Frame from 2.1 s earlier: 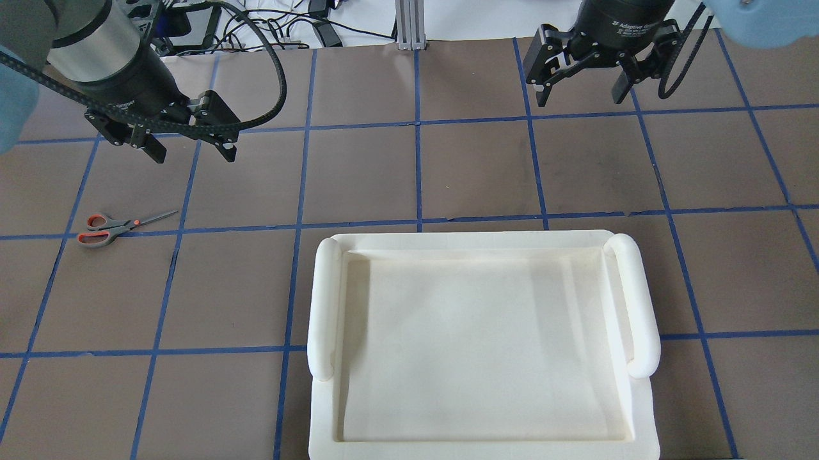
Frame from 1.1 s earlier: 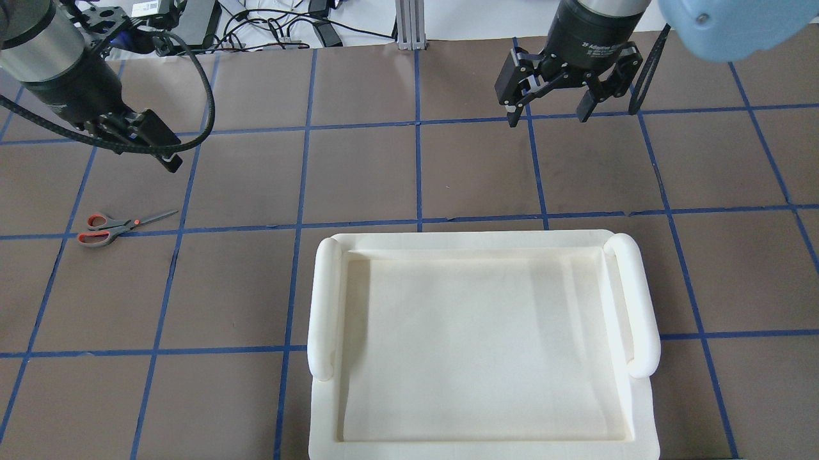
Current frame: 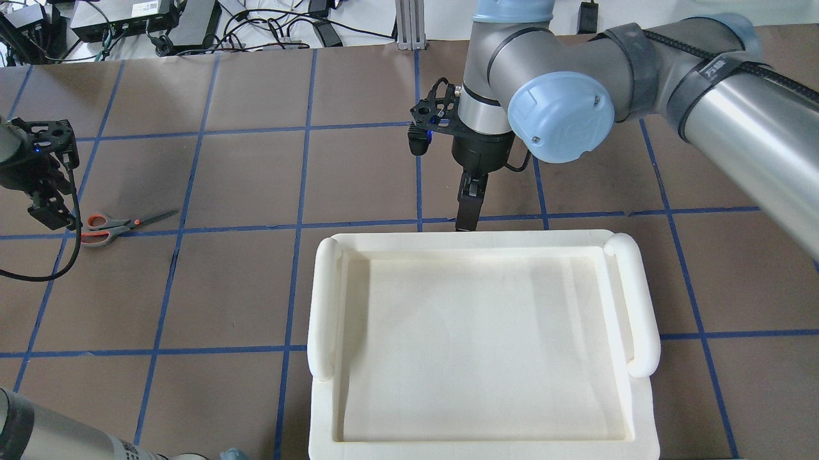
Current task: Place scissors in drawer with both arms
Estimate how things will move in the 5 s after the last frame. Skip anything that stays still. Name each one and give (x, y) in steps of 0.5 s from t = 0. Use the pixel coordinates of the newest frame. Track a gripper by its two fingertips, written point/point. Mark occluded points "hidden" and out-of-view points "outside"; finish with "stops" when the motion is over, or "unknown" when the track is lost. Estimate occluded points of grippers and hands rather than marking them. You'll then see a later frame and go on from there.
wooden drawer with white handle: hidden hidden hidden hidden hidden hidden hidden hidden (456, 266) (454, 247) (453, 231)
white plastic tray: (482, 348) (482, 348) (482, 348) (482, 348) (482, 348) (482, 344) (481, 331) (482, 334) (482, 348) stops
robot's left gripper: (73, 194)/(79, 227) (96, 195)/(96, 229) (117, 196)/(111, 231) (128, 202)/(119, 237) (129, 206)/(120, 240) (131, 211)/(123, 245) (131, 211)/(123, 244) (129, 214)/(123, 242) (126, 220)/(122, 240) (123, 221)/(120, 235) (119, 217)/(116, 230)
robot's right gripper: (462, 235)/(470, 194) (444, 242)/(443, 201) (451, 248)/(445, 207) (459, 252)/(452, 212) (462, 263)/(455, 223) (461, 262)/(455, 229) (460, 253)/(457, 232) (460, 238)/(456, 217) (458, 220)/(454, 199) (454, 196)/(450, 175) (453, 176)/(450, 155)

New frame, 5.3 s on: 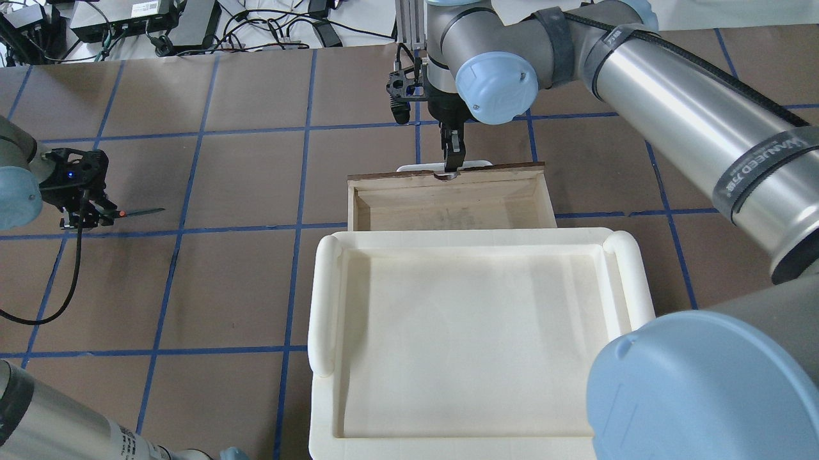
orange-handled scissors: (106, 216) (105, 200) (108, 185) (138, 172) (193, 164) (274, 178) (329, 193) (373, 207) (411, 221) (428, 232) (431, 235)
robot's left gripper: (115, 211)/(112, 224) (115, 201)/(112, 215) (119, 176)/(114, 191) (148, 164)/(143, 180) (201, 159)/(196, 175) (285, 171)/(284, 187) (355, 194)/(357, 211) (397, 209)/(400, 225) (420, 216)/(424, 232) (432, 230)/(436, 246) (432, 233)/(436, 249)
robot's right gripper: (452, 169)/(449, 149) (448, 161)/(446, 141) (453, 156)/(450, 134) (479, 130)/(478, 89) (546, 99)/(561, 52) (588, 117)/(635, 81) (582, 115)/(652, 105) (590, 116)/(665, 110) stops

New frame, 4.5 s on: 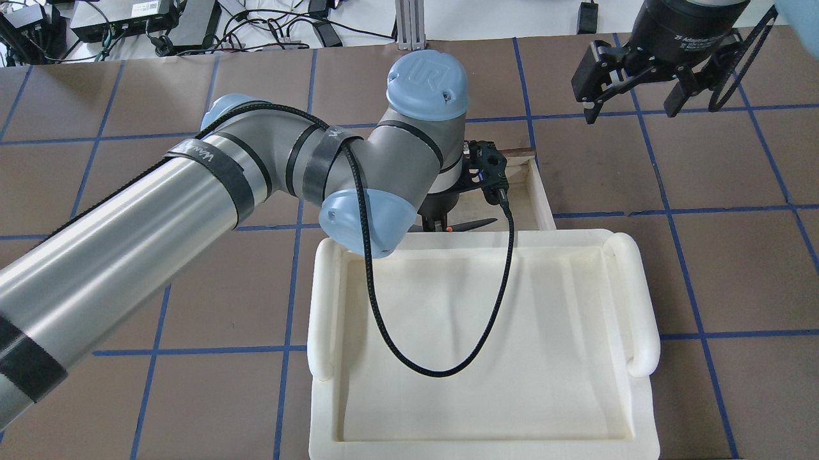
robot's left gripper: (432, 229)/(436, 245) (432, 233)/(436, 249) (432, 230)/(437, 250) (430, 203)/(441, 249) (404, 155)/(419, 203) (305, 112)/(330, 153) (218, 119)/(262, 144) (189, 140)/(251, 145) (186, 153)/(251, 149) (185, 156)/(251, 151) (186, 167)/(252, 164)

